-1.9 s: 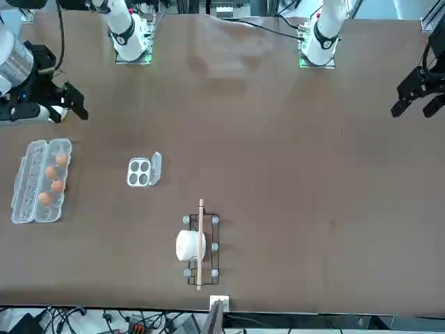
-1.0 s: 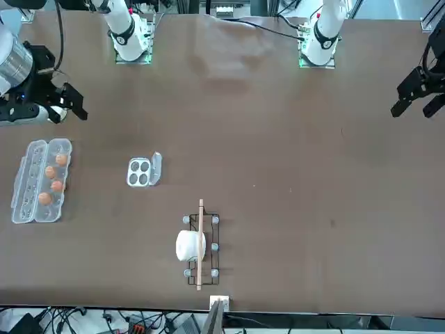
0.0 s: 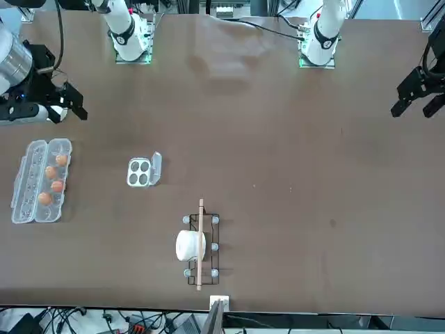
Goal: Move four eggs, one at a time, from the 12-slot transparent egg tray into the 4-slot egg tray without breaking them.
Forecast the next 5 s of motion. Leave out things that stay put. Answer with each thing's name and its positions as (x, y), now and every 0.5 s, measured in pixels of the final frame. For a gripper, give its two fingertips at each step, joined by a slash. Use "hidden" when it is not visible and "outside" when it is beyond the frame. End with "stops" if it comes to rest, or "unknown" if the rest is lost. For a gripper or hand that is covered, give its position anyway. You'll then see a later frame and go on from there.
left gripper: (85, 118)/(58, 122) (90, 113)/(63, 117) (94, 108)/(68, 113) (97, 105)/(70, 110) (97, 105)/(70, 110) (96, 106)/(70, 110) (95, 106)/(68, 111) (95, 106)/(68, 111) (95, 106)/(68, 111) (88, 112)/(61, 116) (83, 117)/(55, 120)

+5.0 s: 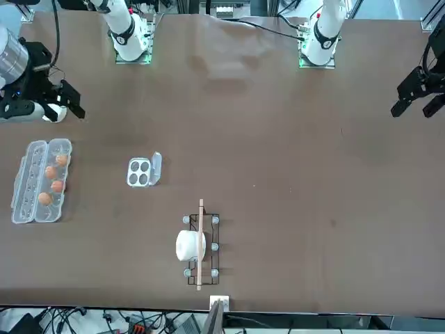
left gripper: (83, 117)/(55, 120) (75, 121)/(48, 129) (63, 126)/(40, 143) (59, 134)/(41, 153) (55, 141)/(43, 164) (53, 146)/(46, 170) (61, 149)/(55, 171) (66, 150)/(60, 171) (67, 151)/(62, 170) stops

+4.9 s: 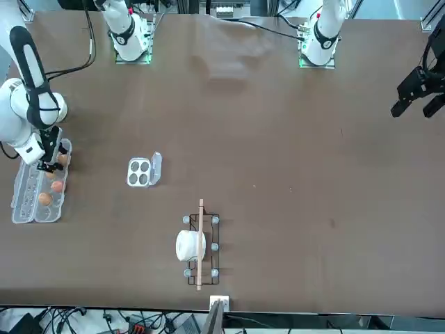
brown egg: (61, 160) (61, 160) (61, 160) (57, 157) (53, 154) (49, 151) (65, 145) (93, 145) (114, 147) (124, 153) (132, 157)
left gripper: (66, 152)/(63, 168) (66, 152)/(63, 168) (66, 152)/(63, 168) (62, 149)/(58, 165) (59, 146)/(53, 162) (55, 143)/(48, 159) (71, 137)/(62, 153) (99, 138)/(88, 152) (122, 141)/(109, 153) (133, 147)/(120, 158) (143, 153)/(129, 163)

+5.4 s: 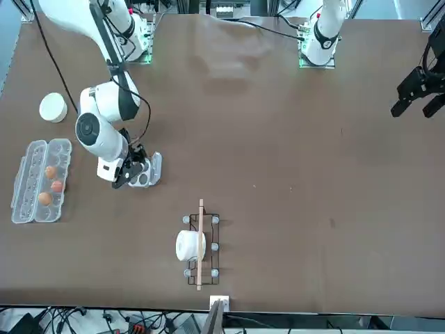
left gripper: (145, 157)/(132, 167) (147, 157)/(134, 168) (148, 158)/(136, 169) (149, 159)/(137, 170) (150, 159)/(138, 170) (147, 156)/(131, 170) (120, 163)/(105, 180) (85, 172)/(73, 194) (65, 179)/(55, 203) (60, 181)/(53, 205) (60, 178)/(55, 201)

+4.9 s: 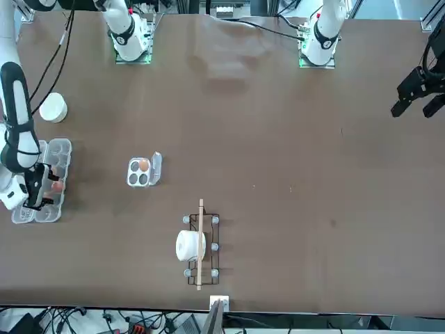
brown egg: (57, 186) (57, 186) (57, 186) (57, 186) (56, 186) (51, 183) (58, 177) (88, 175) (110, 176) (126, 177) (137, 177)
left gripper: (58, 178)/(53, 202) (63, 177)/(60, 199) (63, 177)/(60, 197) (62, 178)/(60, 194) (60, 177)/(59, 193) (54, 174)/(52, 191) (62, 169)/(57, 185) (95, 168)/(84, 183) (119, 169)/(105, 183) (134, 171)/(121, 183) (145, 171)/(131, 183)

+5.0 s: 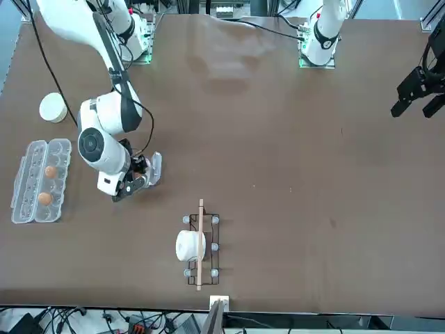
left gripper: (145, 171)/(131, 183) (147, 172)/(135, 183) (148, 171)/(136, 182) (148, 171)/(136, 183) (150, 169)/(134, 184) (137, 175)/(120, 189) (102, 173)/(86, 190) (70, 164)/(55, 186) (51, 159)/(41, 184) (48, 164)/(40, 189) (54, 159)/(47, 182)

